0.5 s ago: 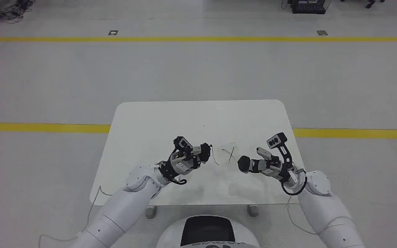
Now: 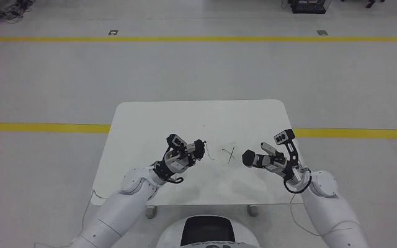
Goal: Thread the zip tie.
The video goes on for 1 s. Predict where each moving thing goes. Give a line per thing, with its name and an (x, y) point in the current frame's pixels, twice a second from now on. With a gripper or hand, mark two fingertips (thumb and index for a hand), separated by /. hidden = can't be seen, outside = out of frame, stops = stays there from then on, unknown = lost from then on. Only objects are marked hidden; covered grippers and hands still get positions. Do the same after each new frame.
black zip tie: (208, 151) (195, 156) (195, 156)
robot's left gripper: (204, 144)/(204, 144) (190, 150)/(189, 149) (190, 150)/(189, 149)

